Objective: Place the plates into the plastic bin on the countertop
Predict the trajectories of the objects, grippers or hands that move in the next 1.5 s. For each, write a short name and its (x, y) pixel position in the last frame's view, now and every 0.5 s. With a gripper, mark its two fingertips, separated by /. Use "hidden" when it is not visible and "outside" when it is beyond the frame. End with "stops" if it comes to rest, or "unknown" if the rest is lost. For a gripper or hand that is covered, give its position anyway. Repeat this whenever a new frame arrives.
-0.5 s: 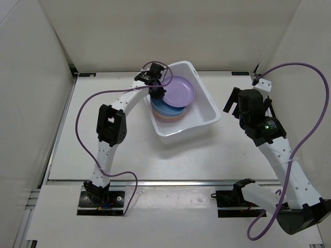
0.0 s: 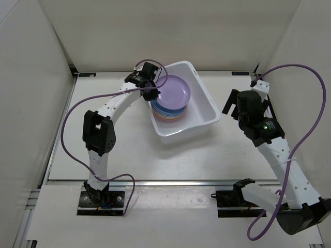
purple plate: (173, 92) (170, 99) stops
robot's left gripper: (156, 99)/(156, 98) (148, 99)/(156, 95) (146, 94)/(162, 87) (108, 100)/(127, 91)

